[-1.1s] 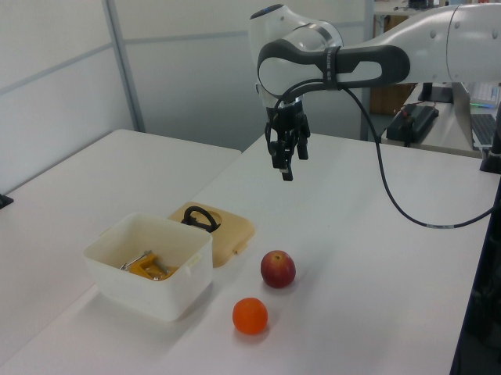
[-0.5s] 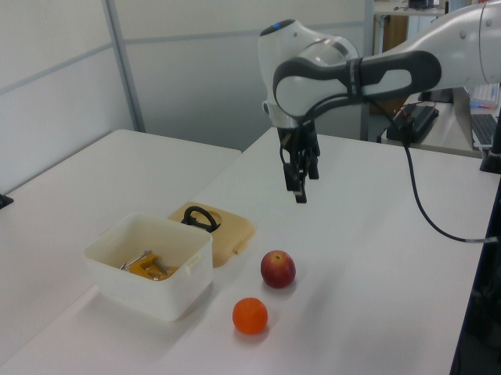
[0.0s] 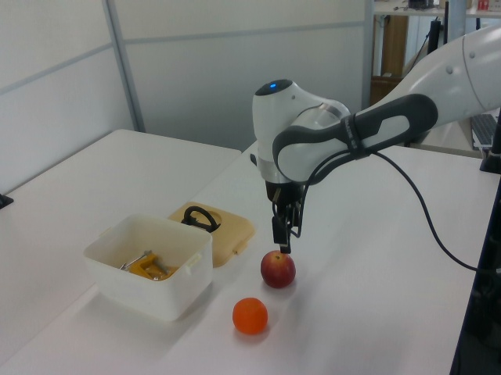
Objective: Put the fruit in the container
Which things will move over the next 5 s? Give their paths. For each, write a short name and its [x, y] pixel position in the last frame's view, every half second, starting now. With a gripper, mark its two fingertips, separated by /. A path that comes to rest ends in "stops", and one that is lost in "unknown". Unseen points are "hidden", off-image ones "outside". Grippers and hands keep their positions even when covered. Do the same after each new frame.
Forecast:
red apple: [278, 269] [278, 269] [273, 266] [243, 218] [194, 215] [179, 249] [187, 263] stops
orange: [250, 316] [250, 316] [250, 316] [250, 316] [250, 316] [250, 316] [250, 316] [250, 316] [250, 316] [248, 314] [243, 308]
gripper: [295, 227]/[286, 252] [283, 251]/[275, 277] [280, 255]/[274, 279] [252, 204]/[241, 225] [206, 196]/[189, 215] [182, 221]/[165, 242] [231, 221]/[215, 246] [263, 251]/[252, 280] [263, 278]/[254, 309] [259, 296]/[252, 328] [258, 301]/[254, 328]

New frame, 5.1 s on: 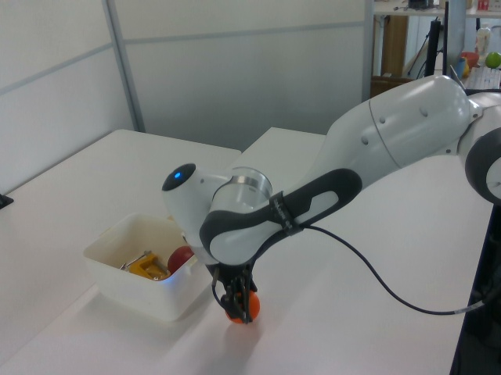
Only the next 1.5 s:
orange: [242, 306] [205, 237] [172, 241] [160, 290]
gripper: [253, 294]/[249, 321] [218, 227]/[207, 250] [187, 235]/[172, 256] [208, 215]/[190, 240]

